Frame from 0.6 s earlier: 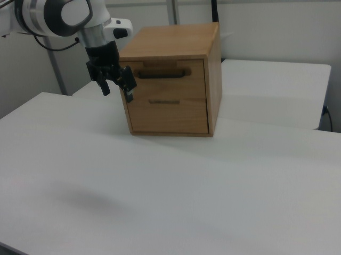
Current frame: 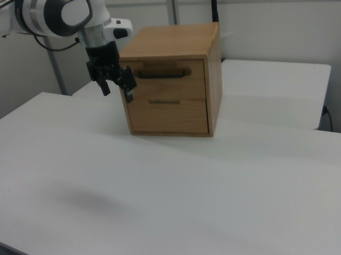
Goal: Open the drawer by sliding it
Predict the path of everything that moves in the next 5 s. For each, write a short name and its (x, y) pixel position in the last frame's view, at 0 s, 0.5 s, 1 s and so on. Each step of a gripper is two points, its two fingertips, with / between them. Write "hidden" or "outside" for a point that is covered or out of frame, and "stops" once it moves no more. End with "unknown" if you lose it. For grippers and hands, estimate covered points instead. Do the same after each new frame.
wooden drawer with black handle: (164, 79) (164, 79) (164, 79) (164, 79) (164, 79) (164, 79) (164, 79) (163, 80) (162, 80) (160, 84) (156, 88)
gripper: (130, 101)/(109, 95) (130, 101)/(109, 95) (130, 101)/(109, 95) (128, 102)/(110, 94) (130, 99)/(124, 84) (150, 90)/(151, 70) (164, 83)/(165, 69) (166, 86)/(167, 75) (167, 82)/(167, 77) (166, 82)/(166, 78) (161, 89)/(161, 86)

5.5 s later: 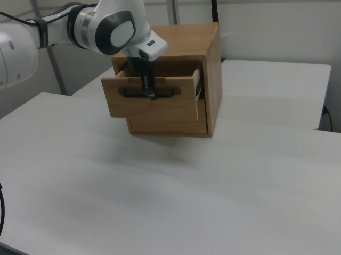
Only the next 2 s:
wooden drawer with black handle: (153, 93) (150, 98) (149, 101) stops
gripper: (155, 99)/(154, 96) (151, 105)/(151, 102) (145, 108)/(143, 100) (143, 101)/(136, 86) (129, 99)/(114, 88)

